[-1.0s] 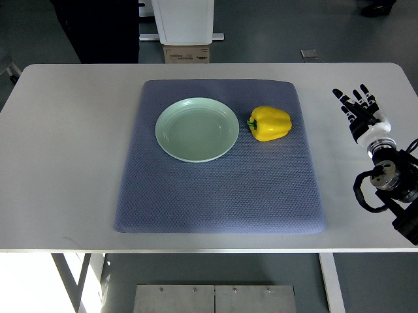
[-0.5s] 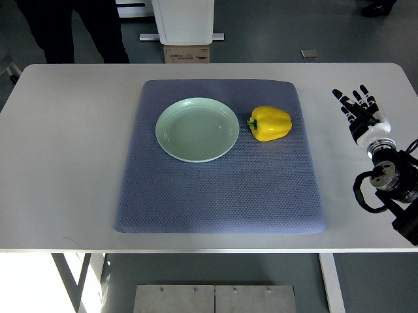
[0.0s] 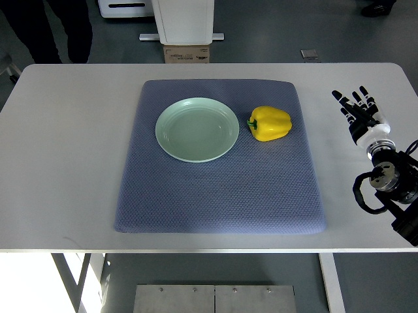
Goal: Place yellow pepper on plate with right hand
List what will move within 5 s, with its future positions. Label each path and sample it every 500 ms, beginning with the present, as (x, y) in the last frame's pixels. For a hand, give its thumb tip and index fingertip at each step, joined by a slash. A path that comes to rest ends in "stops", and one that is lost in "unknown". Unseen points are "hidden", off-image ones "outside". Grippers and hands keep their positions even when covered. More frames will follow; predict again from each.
right five-fingered robot hand: (334, 93)/(361, 87) (342, 87)/(373, 80) (340, 77)/(372, 68) (319, 72)/(352, 57) (285, 83)/(314, 41) (285, 118)/(291, 62) (284, 131)/(278, 75) (280, 136)/(268, 87) (275, 140)/(259, 98) (270, 142)/(252, 107) (265, 139)/(250, 106)

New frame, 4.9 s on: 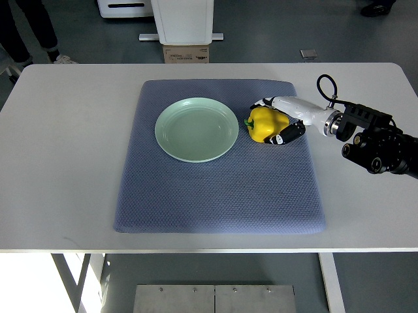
yellow bell pepper: (268, 125) (262, 115) (259, 88) (231, 85) (225, 80) (226, 83) (218, 82) (191, 106) stops
right five-fingered robot hand: (266, 140)/(251, 108) (260, 131)/(246, 97) (253, 105)/(247, 67) (224, 102)/(219, 64) (218, 97)/(214, 58) (219, 100)/(215, 62) (215, 100)/(207, 56) (217, 108)/(212, 44) (228, 104)/(230, 42) (239, 99)/(248, 40) (261, 96)/(279, 41)

